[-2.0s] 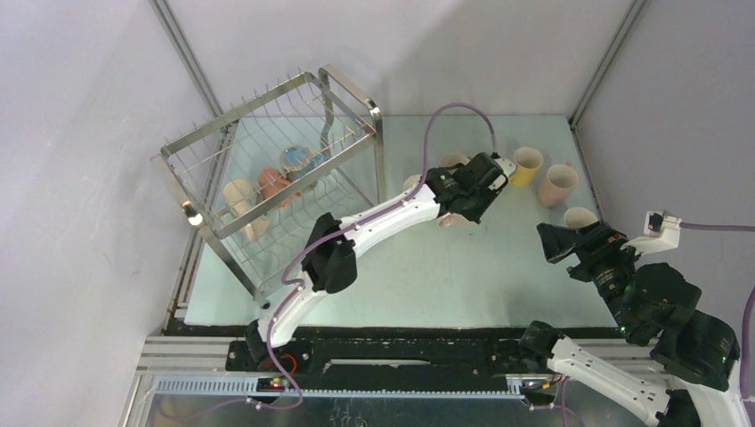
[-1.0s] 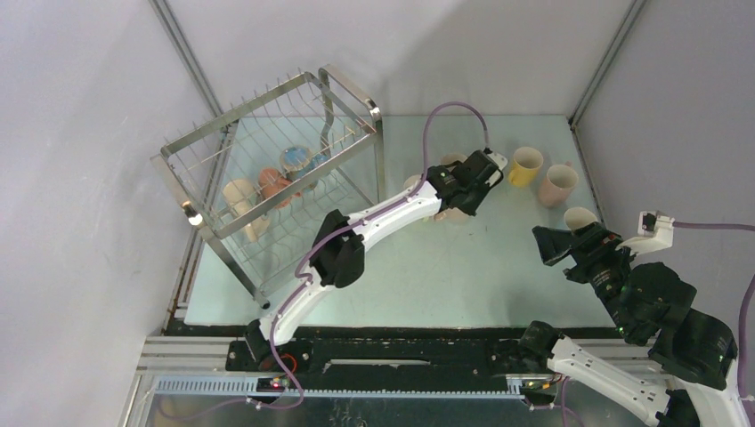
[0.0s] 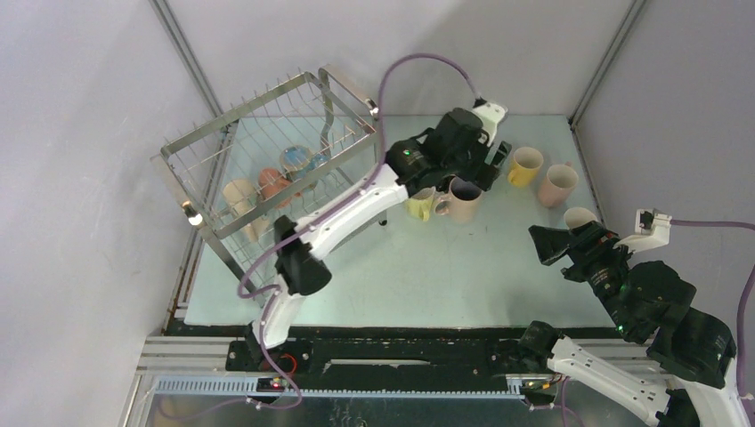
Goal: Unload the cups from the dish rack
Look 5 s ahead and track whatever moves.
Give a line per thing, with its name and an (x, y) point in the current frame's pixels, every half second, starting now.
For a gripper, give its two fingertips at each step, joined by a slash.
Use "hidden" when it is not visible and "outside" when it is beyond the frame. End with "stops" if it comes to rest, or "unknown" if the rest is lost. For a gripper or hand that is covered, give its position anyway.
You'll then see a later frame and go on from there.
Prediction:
robot's left gripper: (466, 156)/(496, 174) (435, 136)/(471, 158) (347, 158)/(384, 179) (291, 178)/(327, 197) (264, 191)/(298, 210) (264, 195)/(297, 215) (261, 196)/(295, 216) (265, 197)/(299, 216) (270, 196)/(305, 214) stops
robot's right gripper: (533, 226)/(562, 236) (511, 225)/(540, 232) (435, 228)/(466, 225) (355, 238)/(386, 227) (297, 236)/(326, 223) (251, 222)/(279, 206) (247, 231)/(273, 214) (244, 227)/(269, 209) (246, 229)/(270, 211) (261, 229)/(274, 219) (258, 224)/(271, 213)

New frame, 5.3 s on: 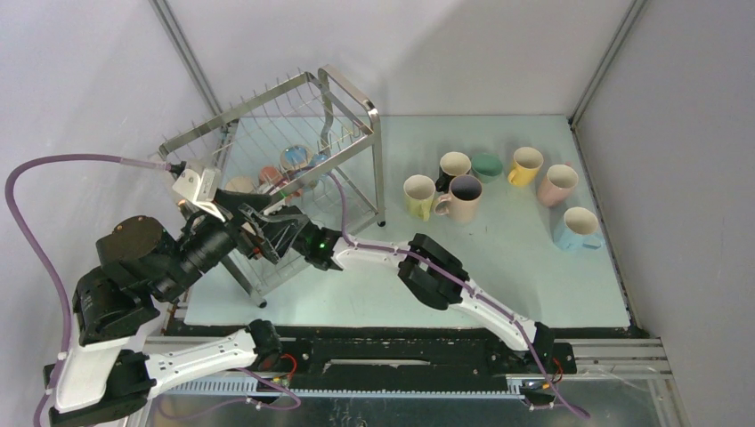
tall cream patterned mug: (247, 206) (248, 206) (257, 210) (269, 212) (278, 217) (285, 221) (287, 221) (293, 221) (307, 226) (333, 230) (386, 220)
robot's left gripper: (274, 195)/(309, 214) (275, 197)/(310, 215) (276, 196)/(310, 214) (277, 197)/(311, 214) (275, 201)/(308, 217) (269, 201)/(301, 217) (266, 203)/(299, 218) (265, 203)/(297, 217) (273, 203)/(305, 216) (293, 193)/(325, 206) (329, 182)/(361, 194)
robot's right gripper: (257, 218)/(266, 211) (260, 219)/(265, 214) (269, 223)/(274, 219) (280, 227)/(285, 223) (290, 234)/(295, 230) (295, 237)/(301, 233) (298, 238)/(304, 234) (299, 234)/(305, 230) (312, 242)/(319, 238) (340, 247)/(346, 243) (392, 244)/(398, 241)

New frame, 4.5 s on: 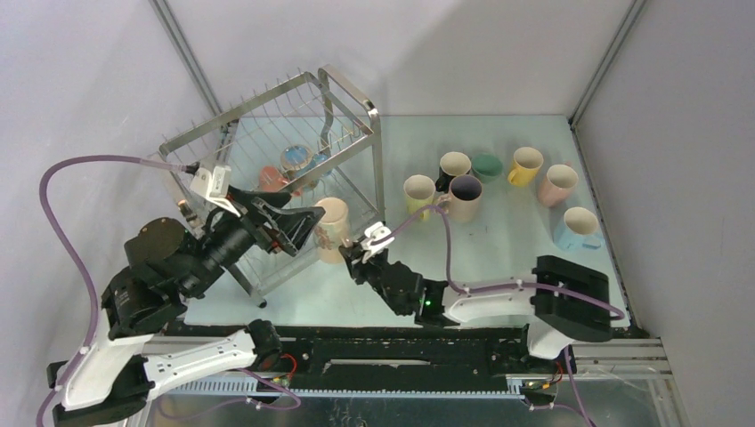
tall cream patterned mug: (333, 230) (386, 220) (435, 199) (459, 172) (463, 159) (467, 148) (474, 142) (478, 147) (468, 151) (445, 164) (450, 176)
robot's left gripper: (293, 193)/(325, 206) (330, 182)/(362, 194) (374, 174)/(405, 180) (400, 172)/(421, 168) (428, 181)/(437, 166) (443, 160)/(440, 149) (453, 149)/(453, 147) (460, 153)/(460, 153) (459, 155)/(459, 155) (443, 165)/(444, 165) (445, 182)/(446, 182)
robot's right gripper: (340, 247)/(346, 243) (393, 244)/(399, 241) (450, 216)/(457, 215) (467, 185)/(472, 185) (468, 178)/(472, 178) (471, 167)/(473, 167) (475, 166)/(476, 167) (478, 175)/(480, 175) (481, 193)/(494, 192) (519, 188)/(546, 199) (536, 162)/(565, 182)

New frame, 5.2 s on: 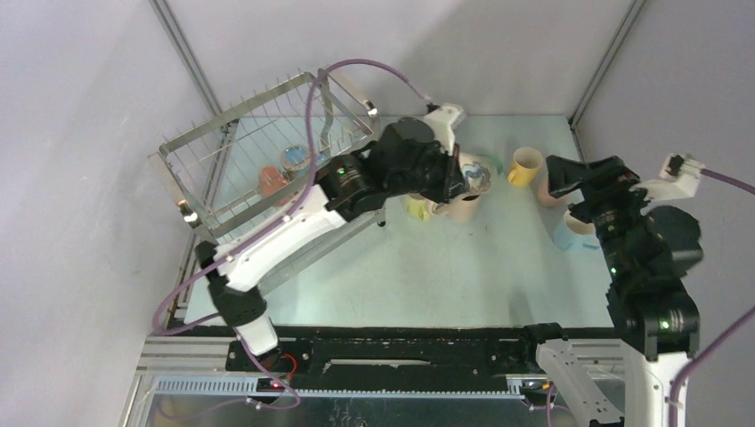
tall cream patterned mug: (457, 180) (455, 206) (463, 212) (461, 215) (456, 218) (451, 220) (448, 225) stops
robot's left gripper: (465, 186)/(466, 186) (466, 212)/(467, 212) (482, 217)/(483, 218) (479, 227)/(480, 228) (465, 231)/(466, 232) (456, 234)/(457, 235) (451, 240)/(452, 241) (449, 232)/(456, 241) (447, 228)/(462, 245) (449, 211)/(473, 238) (445, 179)/(475, 206)
robot's right gripper: (552, 155)/(581, 174) (568, 158)/(597, 178) (585, 168)/(612, 186) (579, 172)/(605, 189) (571, 172)/(596, 189) (566, 171)/(591, 188) (562, 171)/(586, 187) (562, 170)/(586, 187) (561, 171)/(586, 187) (561, 171)/(586, 187) (551, 173)/(576, 188)

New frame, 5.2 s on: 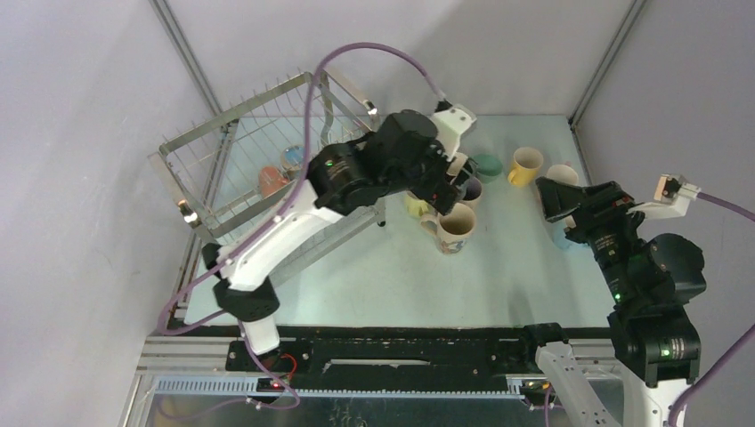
robot's left gripper: (429, 166)/(462, 194) (367, 160)/(406, 183) (289, 169)/(328, 186) (255, 173)/(292, 188) (244, 179)/(282, 192) (244, 180)/(282, 194) stops
robot's right gripper: (541, 176)/(566, 191) (474, 194)/(500, 200) (371, 218)/(403, 209) (314, 222)/(340, 208) (289, 196)/(313, 183) (281, 192)/(303, 179) (278, 187)/(299, 176) (273, 186)/(294, 178) (271, 192)/(290, 182) (279, 208)/(298, 200) (276, 193)/(293, 187)

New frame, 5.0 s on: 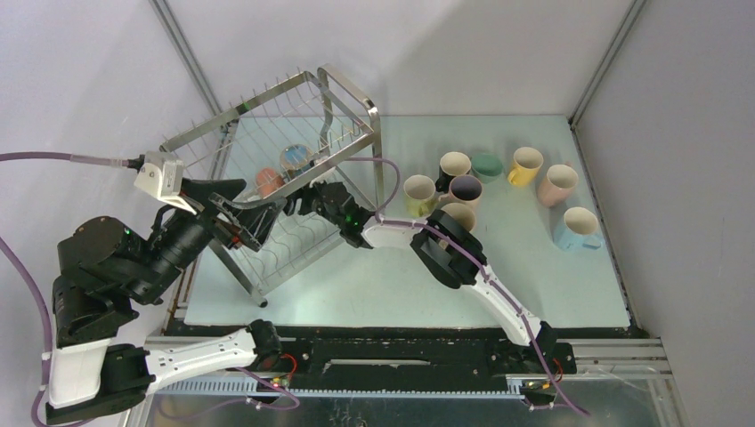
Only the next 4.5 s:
robot's right gripper: (276, 194)/(293, 187) (279, 193)/(294, 189) (280, 194)/(291, 191) (281, 199)/(288, 196) (284, 207)/(290, 204) (287, 209)/(291, 207) (282, 213)/(293, 207) (277, 200)/(291, 195) (282, 205)/(295, 200) (287, 205)/(291, 204)

